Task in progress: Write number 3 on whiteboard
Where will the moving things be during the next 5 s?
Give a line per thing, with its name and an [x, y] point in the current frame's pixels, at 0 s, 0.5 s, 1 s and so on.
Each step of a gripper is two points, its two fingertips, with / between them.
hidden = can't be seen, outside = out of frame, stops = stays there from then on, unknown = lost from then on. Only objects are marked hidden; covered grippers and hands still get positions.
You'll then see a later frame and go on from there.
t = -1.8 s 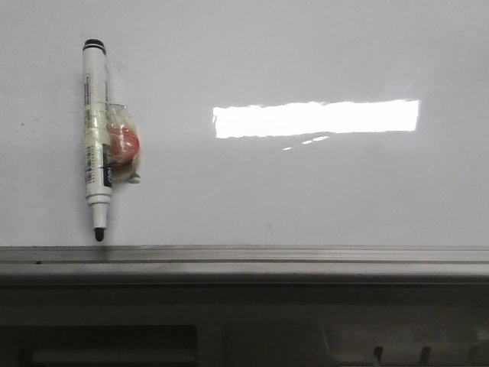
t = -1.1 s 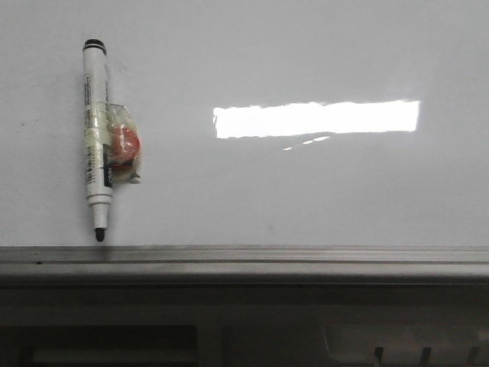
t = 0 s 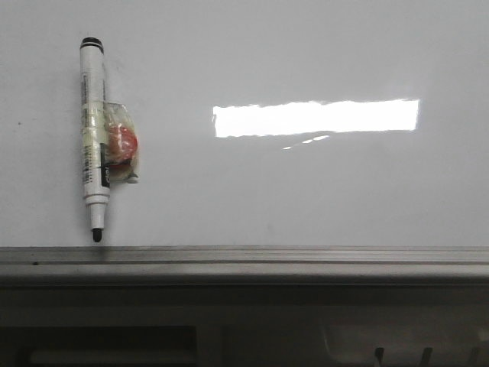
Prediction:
white marker with taped red magnet: [102, 140] [102, 140] [102, 140] [103, 106] [78, 1] [77, 3] [57, 11] [154, 8] [191, 11] [216, 28] [223, 73]
left gripper: outside outside [102, 133]/[58, 157] [118, 147]/[87, 157] outside outside outside outside outside outside outside

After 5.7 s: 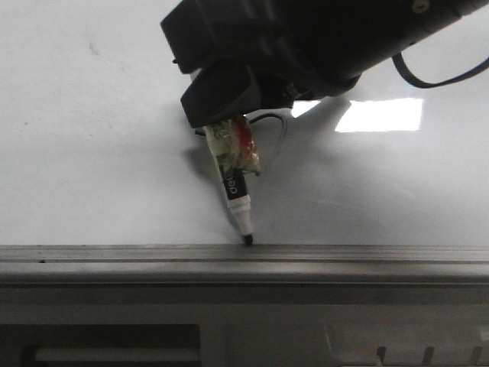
white marker with taped red magnet: [225, 145] hidden hidden hidden hidden hidden [86, 22] [124, 39] [133, 46] [127, 47] [127, 47]
left gripper: outside outside outside outside outside outside [88, 69]/[61, 79] [128, 88]/[95, 98] [157, 89]/[109, 105] outside outside

